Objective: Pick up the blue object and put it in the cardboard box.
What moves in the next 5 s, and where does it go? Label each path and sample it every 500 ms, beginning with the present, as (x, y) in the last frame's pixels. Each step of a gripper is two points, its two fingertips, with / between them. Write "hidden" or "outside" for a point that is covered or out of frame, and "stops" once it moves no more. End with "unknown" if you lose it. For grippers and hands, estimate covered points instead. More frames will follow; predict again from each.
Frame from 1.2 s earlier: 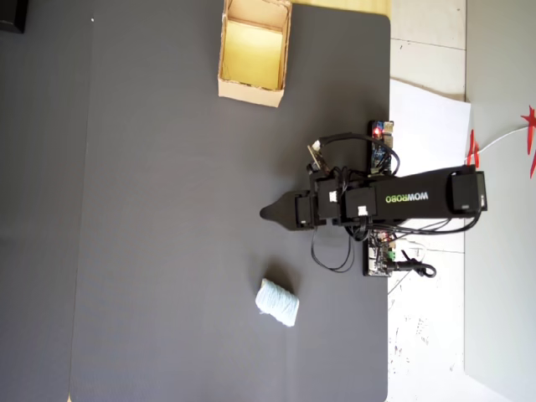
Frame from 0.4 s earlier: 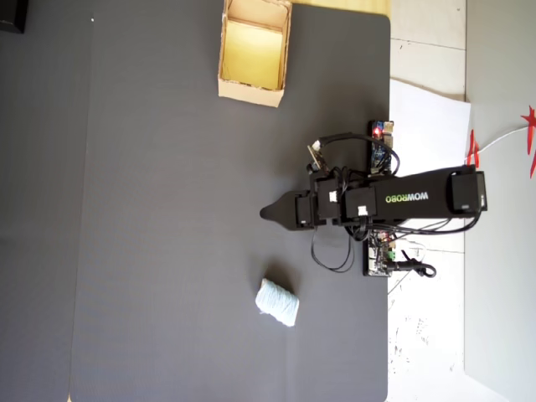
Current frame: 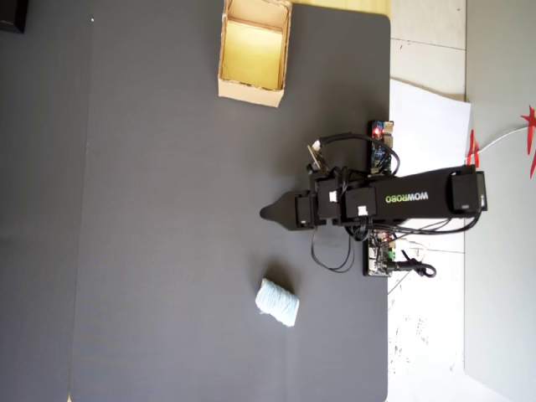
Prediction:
light blue yarn spool: (277, 302) (277, 302) (277, 302) (277, 302) (277, 302) (277, 302) (277, 303) (270, 292) (261, 276) (252, 260) (256, 219)
black robot gripper: (260, 214)/(263, 214) (260, 214)/(263, 214) (263, 228)/(265, 227) (268, 250)/(269, 249) (279, 288)/(279, 285) (276, 319)/(277, 313) (278, 326)/(288, 305) (272, 311)/(283, 292) (260, 297)/(270, 284) (249, 283)/(257, 276) (249, 240)/(255, 238)

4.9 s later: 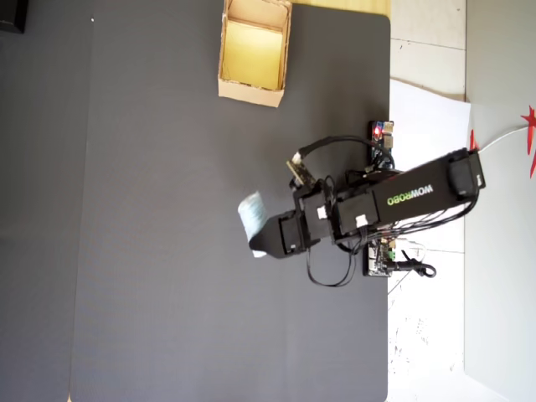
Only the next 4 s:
light blue yarn spool: (255, 224) (256, 187) (260, 131) (260, 90) (254, 69) (248, 47) (244, 34) stops
black robot gripper: (250, 245)/(255, 244) (246, 202)/(252, 204) (246, 140)/(252, 156) (246, 92)/(250, 120) (244, 78)/(248, 108) (242, 64)/(246, 97) (238, 94)/(244, 118) (246, 180)/(251, 184) (259, 208)/(262, 208)

